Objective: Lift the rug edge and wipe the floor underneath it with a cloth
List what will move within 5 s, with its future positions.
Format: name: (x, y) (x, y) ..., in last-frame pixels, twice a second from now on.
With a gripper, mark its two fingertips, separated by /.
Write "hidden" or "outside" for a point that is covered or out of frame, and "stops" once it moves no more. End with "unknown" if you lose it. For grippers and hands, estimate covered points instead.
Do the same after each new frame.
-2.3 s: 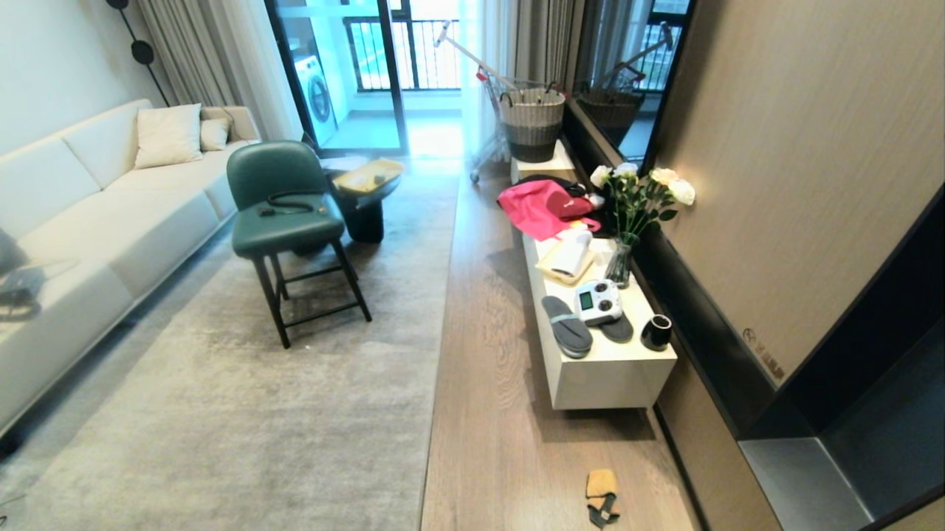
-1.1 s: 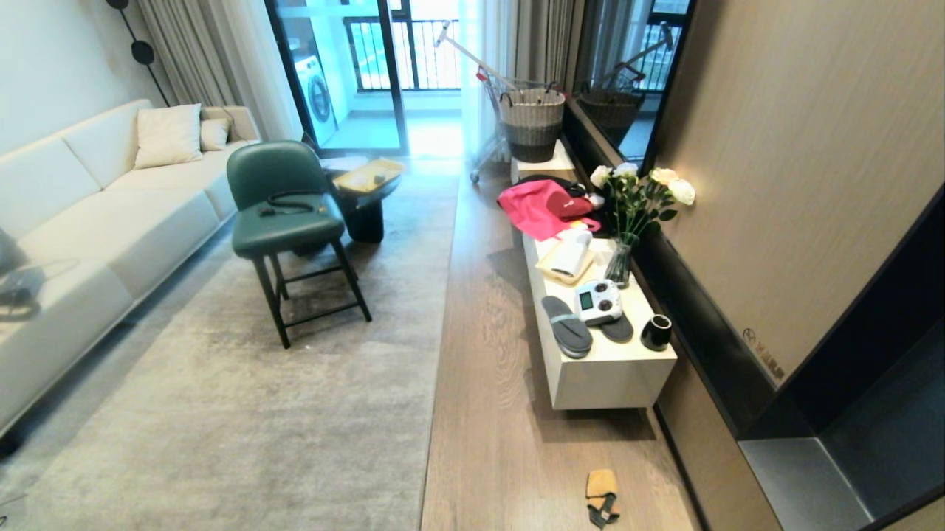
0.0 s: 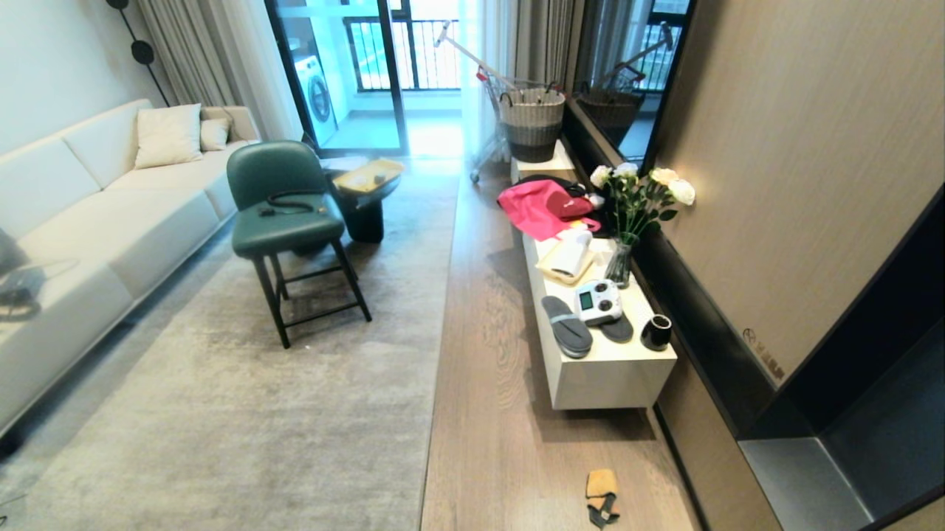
orange and gray cloth: (602, 496) (602, 496) (603, 494) (605, 491) (607, 487) (610, 482) (614, 473) (620, 462) (625, 450) (628, 444) (629, 442)

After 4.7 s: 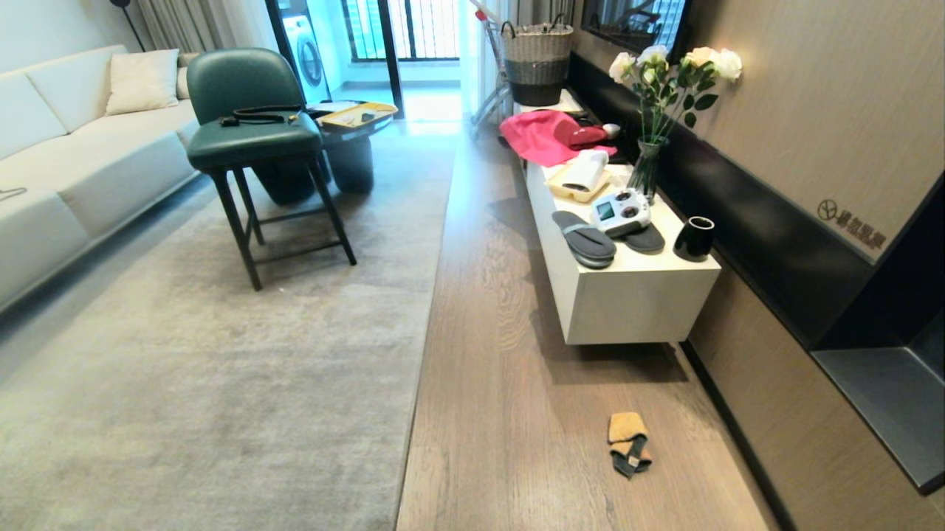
orange and gray cloth: (629, 442) (629, 442) (631, 441) (631, 441) (631, 439) (631, 434) (631, 428) (632, 412) (635, 389) (639, 367) (645, 346)

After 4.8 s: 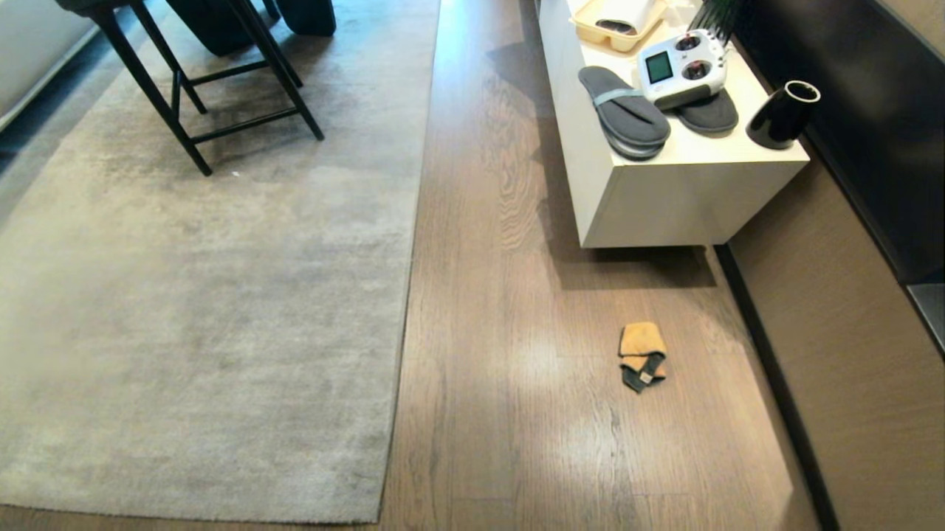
orange and gray cloth: (642, 354) (650, 334) (658, 313) (669, 292) (683, 271) (701, 250) (726, 227) (754, 204) (775, 189) stops

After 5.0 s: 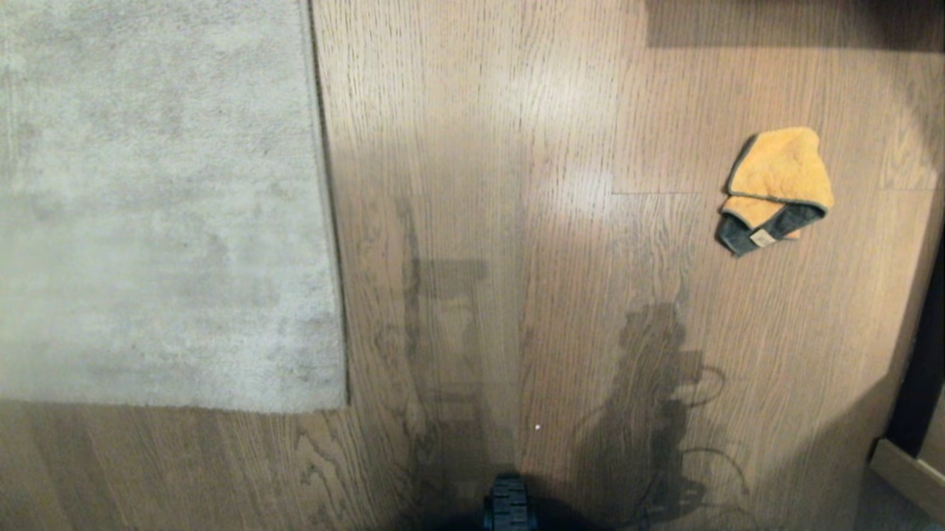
robot's right gripper: outside outside outside outside outside (902, 341)/(904, 340) (887, 282)/(904, 279) (862, 237)/(925, 238) (833, 199)/(900, 215) (813, 181)/(876, 205) (811, 188)/(873, 215)

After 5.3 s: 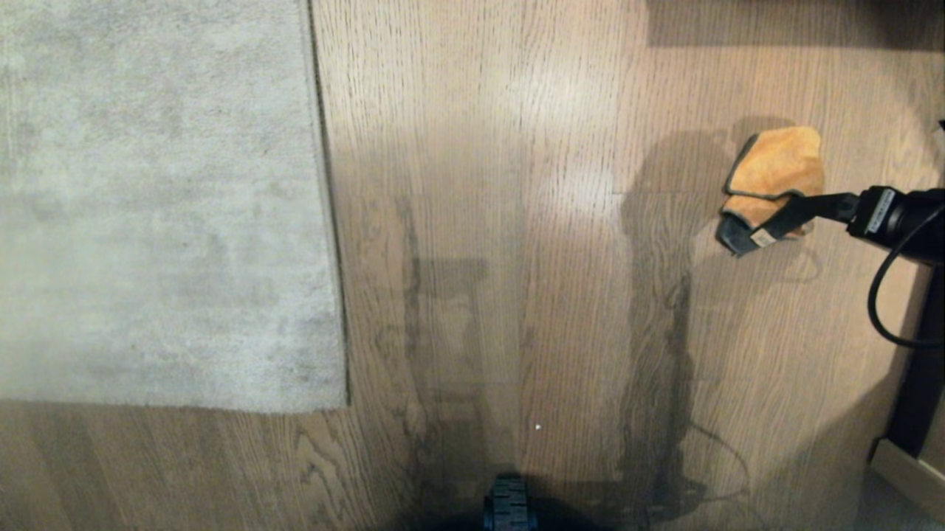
orange and gray cloth: (772, 189) (772, 189) (772, 189) (775, 186) (777, 183) (800, 180) (837, 178) (871, 193) (895, 223) (899, 327) (911, 429)
robot's right gripper: (805, 200)/(867, 225) (784, 195)/(843, 217) (774, 190)/(832, 210) (767, 186)/(826, 205) (781, 189)/(808, 197) (810, 184)/(814, 184) (852, 176)/(855, 177) (891, 190)/(895, 190) (929, 217)/(935, 217) (929, 334)/(934, 334) outside

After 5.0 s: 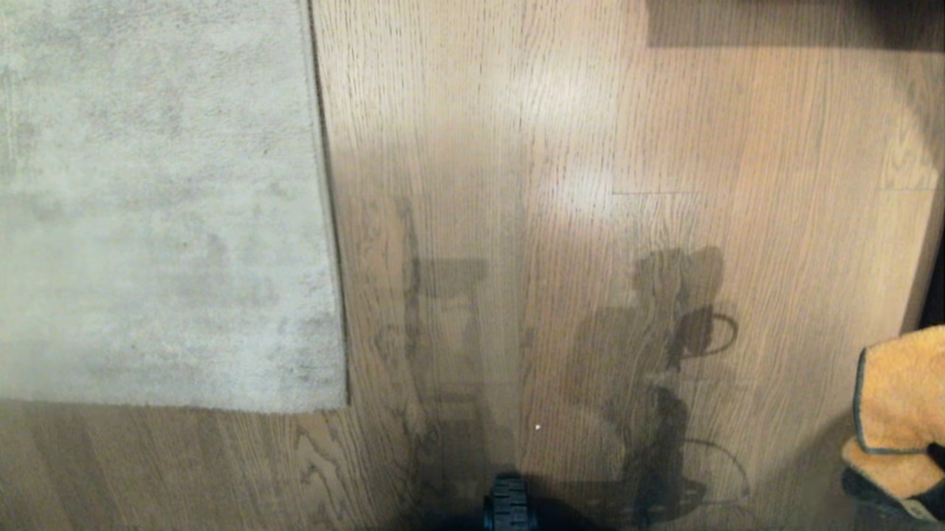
orange and gray cloth: (911, 429) (926, 486) (935, 510) stops

